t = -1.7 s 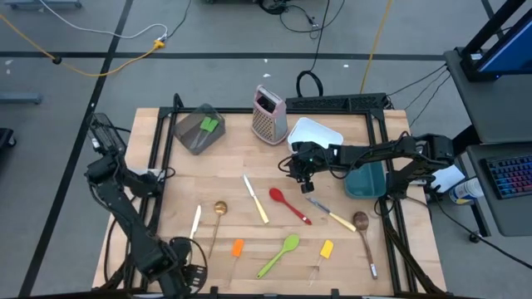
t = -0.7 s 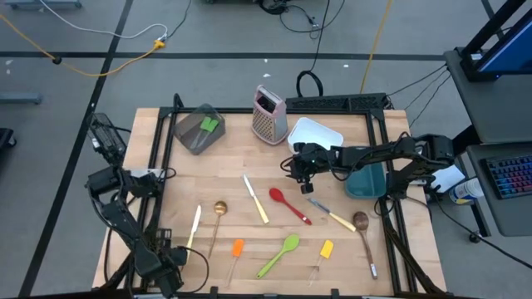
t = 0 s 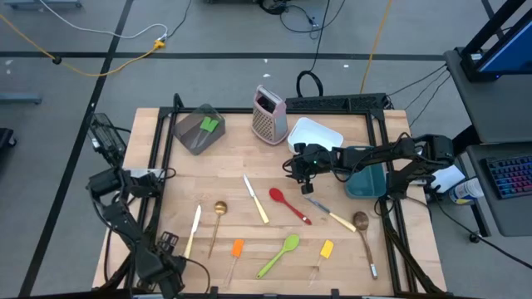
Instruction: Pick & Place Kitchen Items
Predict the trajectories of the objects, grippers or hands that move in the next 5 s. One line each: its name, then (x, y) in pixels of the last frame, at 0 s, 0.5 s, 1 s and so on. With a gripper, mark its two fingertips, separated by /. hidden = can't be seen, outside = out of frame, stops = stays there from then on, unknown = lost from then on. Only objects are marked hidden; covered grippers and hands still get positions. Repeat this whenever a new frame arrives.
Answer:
robot's left gripper: (158, 254)/(151, 267) (158, 254)/(152, 267) (159, 256)/(155, 266) (161, 255)/(161, 257) (170, 219)/(170, 221) (189, 175)/(190, 177) (189, 146)/(190, 147) (192, 136)/(194, 137) (187, 141)/(188, 142) (184, 138)/(189, 143) (182, 135)/(189, 140)

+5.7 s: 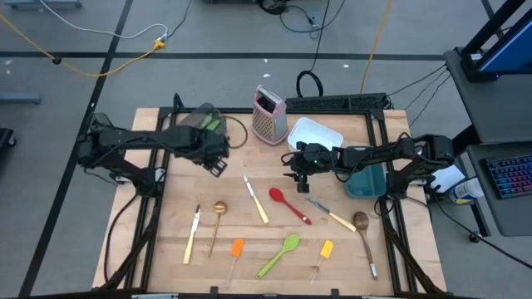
robot's left gripper: (204, 156)/(210, 161) (223, 176)/(229, 181) (229, 193)/(234, 199) (230, 216)/(235, 222) (236, 250)/(241, 256) (238, 240)/(245, 245) (233, 242)/(240, 246) (235, 244)/(242, 248) (237, 245)/(243, 249) (238, 245)/(239, 246) (242, 239)/(242, 239)

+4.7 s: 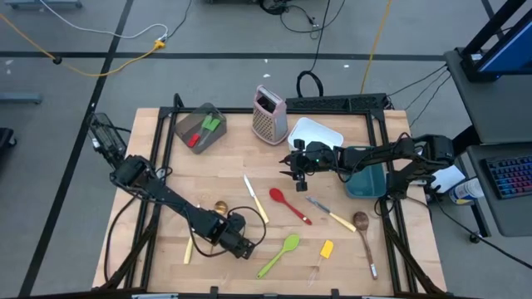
robot's left gripper: (239, 245)/(239, 245) (242, 229)/(242, 229) (235, 193)/(236, 193) (222, 155)/(223, 155) (216, 118)/(216, 118) (206, 105)/(206, 105) (206, 121)/(207, 121) (208, 127)/(208, 128) (207, 126)/(210, 128) (211, 123)/(215, 125) (233, 129)/(236, 132)
robot's right gripper: (280, 171)/(279, 162) (280, 171)/(279, 162) (279, 170)/(279, 162) (279, 170)/(279, 162) (279, 170)/(279, 162) (281, 171)/(281, 163) (282, 177)/(282, 169) (282, 182)/(282, 174) stops

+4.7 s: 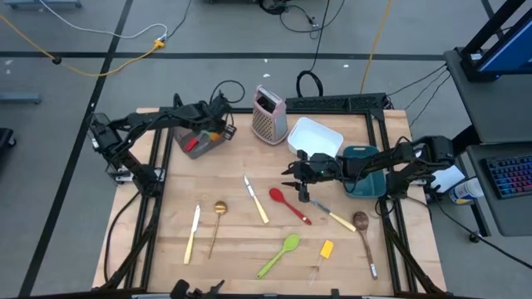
grey translucent container: (199, 135) (206, 135) (213, 136) (219, 136) stops
robot's left gripper: (219, 124)/(222, 126) (244, 131)/(247, 134) (260, 139)/(262, 142) (263, 141)/(265, 145) (264, 140)/(266, 144) (265, 140)/(266, 144) (266, 139)/(268, 143) (265, 139)/(267, 143) stops
robot's right gripper: (282, 182)/(282, 174) (283, 187)/(282, 179) (288, 198)/(287, 190) (311, 203)/(312, 195) (332, 223)/(334, 216) (329, 221)/(330, 213) (338, 220)/(340, 212) (331, 217)/(333, 210) (337, 216)/(338, 211) (331, 211)/(332, 210) (321, 198)/(321, 197)

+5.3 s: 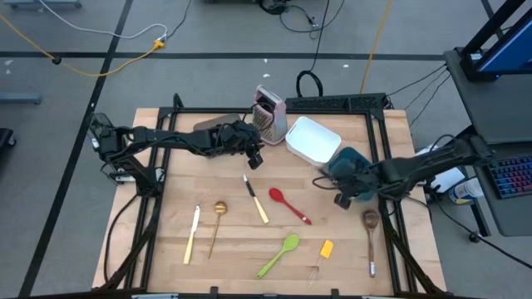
robot's right gripper: (335, 181)/(335, 179) (359, 175)/(360, 174) (363, 180)/(364, 178) (353, 175)/(354, 174) (359, 176)/(360, 175) (358, 177)/(359, 176) (364, 182)/(365, 180) (355, 181)/(356, 179) (354, 180)/(357, 175) (346, 180)/(348, 174) (320, 177)/(322, 169)

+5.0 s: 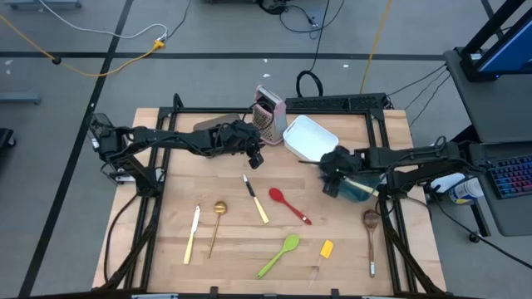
cream-handled knife: (256, 199) (256, 199) (256, 199) (257, 197) (257, 196) (256, 196) (259, 193) (270, 186) (279, 180) stops
robot's left gripper: (264, 141)/(265, 145) (259, 158)/(259, 163) (260, 190)/(257, 194) (259, 203)/(257, 206) (261, 194)/(256, 202) (256, 196)/(255, 198) (257, 196)/(257, 196) (268, 185)/(268, 186) (282, 178)/(282, 179) stops
robot's right gripper: (320, 177)/(322, 169) (308, 173)/(310, 165) (308, 175)/(310, 167) (307, 174)/(309, 167) (307, 174)/(309, 167) (307, 174)/(309, 167) (305, 173)/(307, 166) (293, 181)/(293, 173) (282, 186)/(282, 177) stops

